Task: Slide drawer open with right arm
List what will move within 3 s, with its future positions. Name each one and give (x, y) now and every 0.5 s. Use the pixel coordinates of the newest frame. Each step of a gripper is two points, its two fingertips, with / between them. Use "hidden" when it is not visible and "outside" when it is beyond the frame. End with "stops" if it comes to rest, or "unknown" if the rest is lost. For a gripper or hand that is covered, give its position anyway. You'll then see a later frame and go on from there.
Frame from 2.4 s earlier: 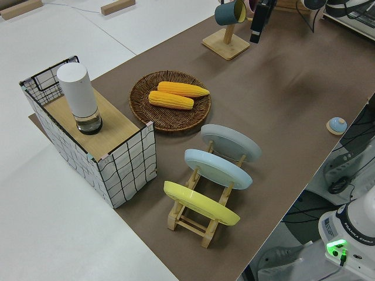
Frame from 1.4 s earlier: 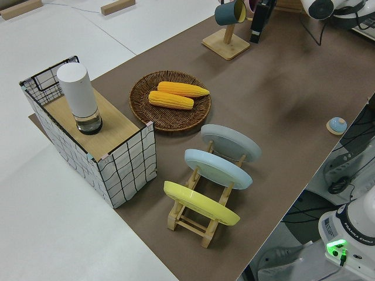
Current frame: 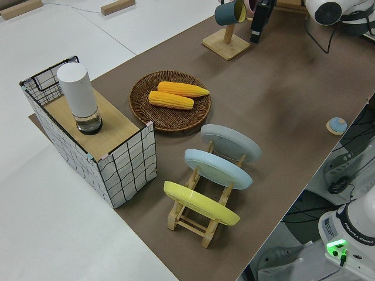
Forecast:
right gripper: (304, 3)/(311, 4) (303, 2)/(316, 4) (302, 1)/(319, 4) outside outside outside outside

